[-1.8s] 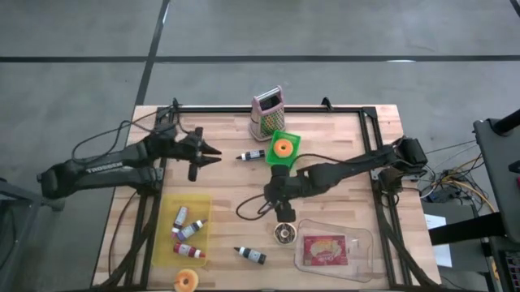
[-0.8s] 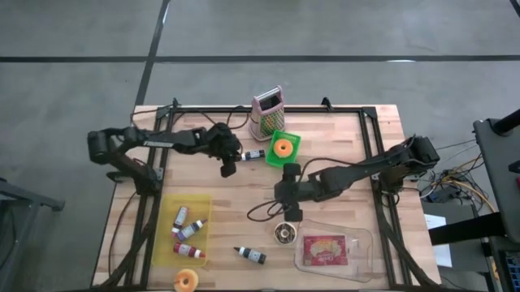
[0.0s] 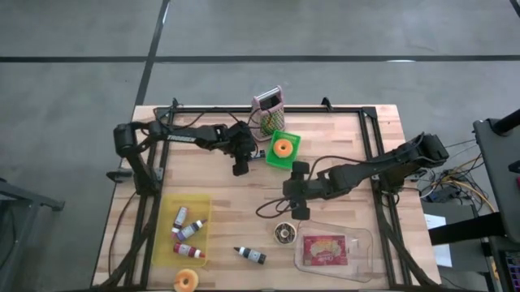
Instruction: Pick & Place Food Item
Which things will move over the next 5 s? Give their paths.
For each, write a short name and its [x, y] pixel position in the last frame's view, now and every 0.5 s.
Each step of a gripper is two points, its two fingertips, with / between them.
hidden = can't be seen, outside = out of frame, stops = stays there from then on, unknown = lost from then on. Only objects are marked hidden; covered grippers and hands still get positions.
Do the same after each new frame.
black bottle with white label: [252, 155] [253, 153] [251, 157] [251, 161] [253, 163] [251, 163] [237, 164] [216, 177] [206, 193] [196, 209] [188, 223]
robot's left gripper: [251, 155]/[251, 160] [252, 151]/[252, 157] [249, 154]/[249, 165] [251, 158]/[250, 169] [251, 161]/[251, 169] [250, 163]/[250, 169] [239, 161]/[240, 167] [211, 176]/[212, 183] [191, 195]/[191, 202] [182, 212]/[183, 220] [182, 219]/[182, 226]

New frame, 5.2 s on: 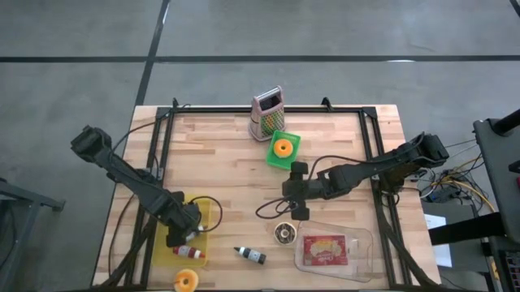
black bottle with white label: [188, 224] [188, 223] [186, 221] [185, 221] [184, 221] [184, 221] [184, 221] [184, 221] [184, 220] [185, 216] [186, 211]
robot's left gripper: [182, 221]/[183, 229] [183, 220]/[183, 229] [181, 218]/[180, 227] [180, 214]/[180, 225] [170, 203]/[170, 215] [177, 235]/[175, 247] [183, 260]/[179, 273] [188, 270]/[184, 283] [192, 269]/[187, 282] [193, 271]/[188, 283] [191, 268]/[187, 279]

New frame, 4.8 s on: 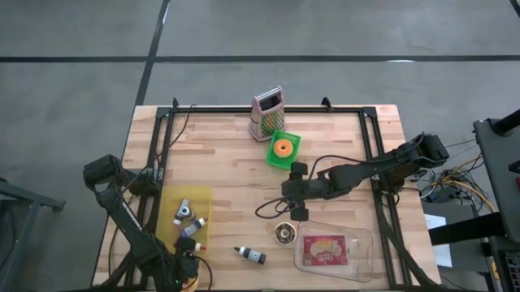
orange frosted donut: [186, 281] [186, 281] [187, 281] [189, 281] [197, 273] [206, 265] [215, 232] [226, 205] [237, 213] [253, 190] [260, 175]
robot's left gripper: [192, 267]/[188, 279] [191, 270]/[187, 282] [190, 273]/[189, 276] [191, 278]/[191, 278] [192, 281]/[192, 281] [200, 271]/[200, 271] [217, 224]/[217, 224] [216, 188]/[216, 188] [232, 207]/[232, 207] [248, 187]/[248, 187] [256, 168]/[256, 168]
robot's right gripper: [282, 200]/[282, 186] [282, 200]/[282, 186] [282, 200]/[282, 186] [282, 200]/[282, 186] [282, 200]/[282, 186] [282, 200]/[282, 186] [268, 201]/[268, 187] [263, 199]/[263, 184] [265, 196]/[264, 180] [266, 201]/[265, 185] [264, 191]/[265, 176]

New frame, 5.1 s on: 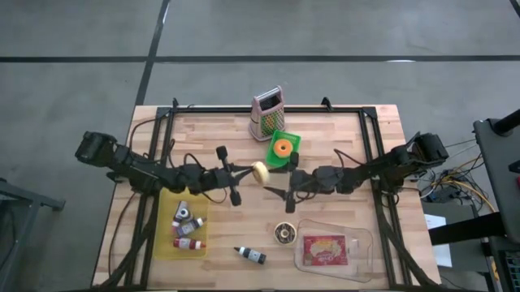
robot's left gripper: [256, 168]/[256, 168] [256, 169]/[256, 169] [257, 170]/[257, 170] [257, 172]/[257, 174] [256, 168]/[258, 178] [245, 159]/[248, 175] [240, 163]/[242, 178] stops
robot's right gripper: [264, 188]/[265, 173] [261, 182]/[263, 168] [262, 175]/[262, 175] [263, 173]/[263, 172] [263, 173]/[263, 173] [265, 172]/[265, 172] [272, 161]/[272, 161] [280, 150]/[280, 150] [280, 155]/[280, 154] [279, 158]/[279, 158] [275, 157]/[276, 154]

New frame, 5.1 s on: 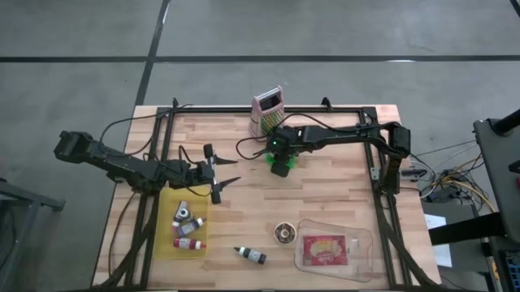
robot's right gripper: [275, 157]/[277, 153] [276, 159]/[280, 148] [275, 159]/[279, 146] [274, 171]/[275, 157] [283, 209]/[280, 195] [284, 228]/[281, 213] [283, 235]/[280, 220] [284, 233]/[281, 220] [283, 231]/[280, 220] [282, 226]/[282, 225] [280, 221]/[280, 221]

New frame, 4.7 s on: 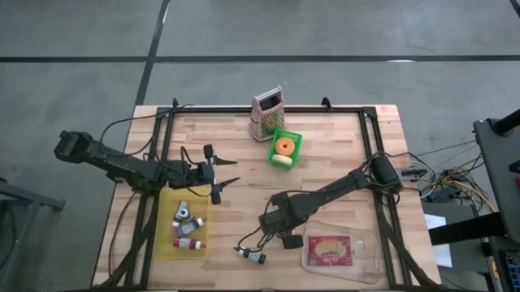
chocolate frosted donut: [284, 232] hidden hidden [271, 184] hidden hidden hidden hidden hidden hidden hidden
robot's left gripper: [238, 163]/[240, 178] [238, 164]/[240, 179] [237, 173]/[238, 188] stops
robot's right gripper: [281, 223]/[281, 223] [279, 218]/[279, 217] [270, 211]/[270, 210] [271, 184]/[271, 184] [274, 153]/[274, 153] [278, 140]/[278, 140] [281, 145]/[281, 145] [283, 154]/[283, 154] [287, 146]/[287, 146] [289, 139]/[289, 139] [288, 141]/[288, 141]

